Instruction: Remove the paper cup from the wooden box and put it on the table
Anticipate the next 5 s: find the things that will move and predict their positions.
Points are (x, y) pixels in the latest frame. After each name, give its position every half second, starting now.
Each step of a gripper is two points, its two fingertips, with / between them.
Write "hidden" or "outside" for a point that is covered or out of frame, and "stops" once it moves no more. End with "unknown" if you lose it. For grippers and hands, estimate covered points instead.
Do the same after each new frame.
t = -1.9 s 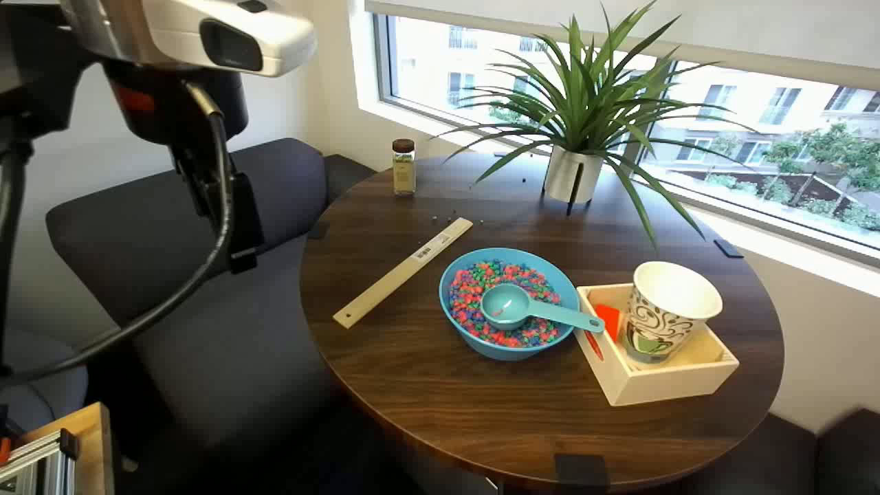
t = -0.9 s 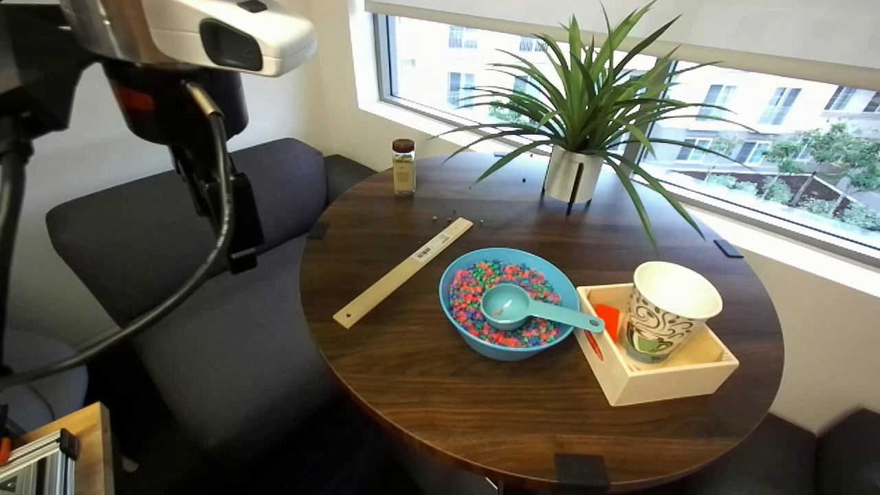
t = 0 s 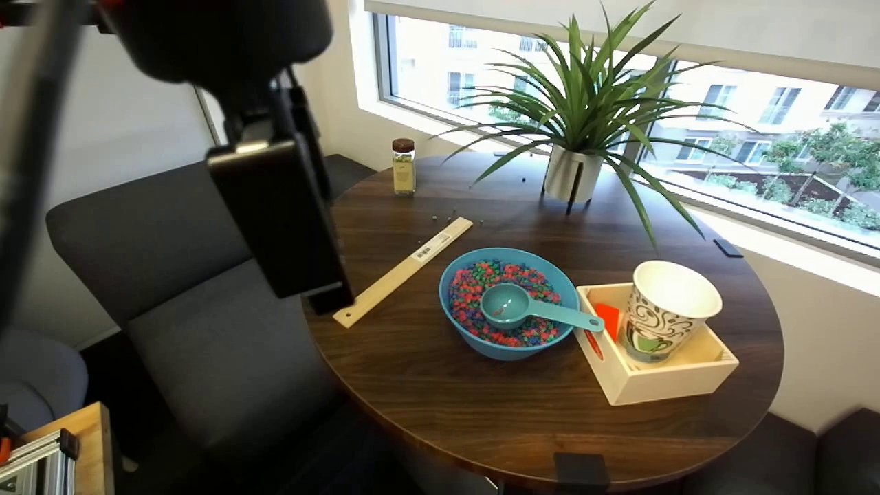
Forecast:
patterned paper cup: (668, 312) (668, 312) (668, 312) (668, 312) (668, 312) (665, 313) (664, 315) (664, 313) (664, 312) (670, 307) (686, 277)
gripper: (336, 306)/(318, 216) (595, 224)/(543, 139) (624, 216)/(568, 135) (678, 224)/(628, 158) (673, 296)/(638, 228) (658, 343)/(627, 272) (686, 372)/(653, 298) (710, 358)/(681, 291) (693, 355)/(675, 313) (701, 326)/(697, 316) (711, 288)/(710, 285)

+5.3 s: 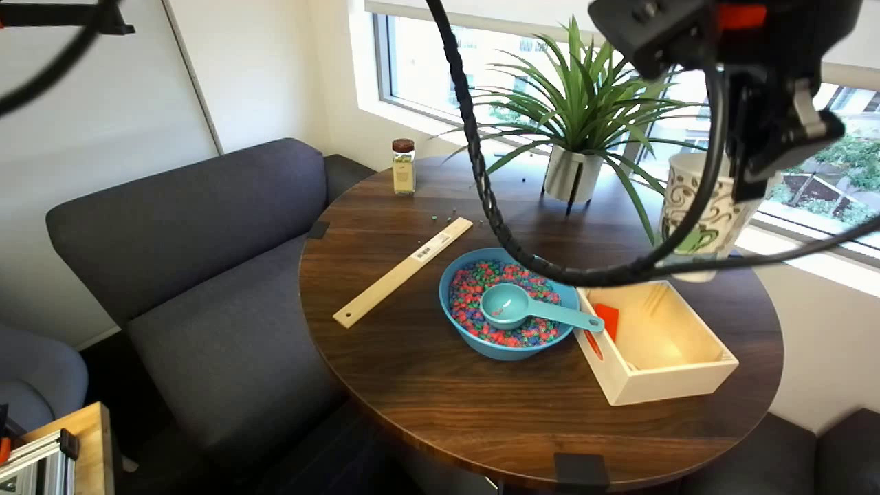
patterned paper cup: (711, 216) (595, 58) (573, 49) (522, 74) (463, 116) (458, 145) (464, 163) (480, 177) (492, 175) stops
gripper: (749, 202)/(747, 199) (626, 17)/(623, 16) (612, 9)/(610, 8) (543, 46)/(541, 45) (482, 99)/(480, 98) (477, 141)/(476, 140) (480, 151)/(478, 149) (498, 173)/(497, 172) (508, 171)/(507, 169) (508, 171)/(507, 170) (507, 178)/(501, 170)

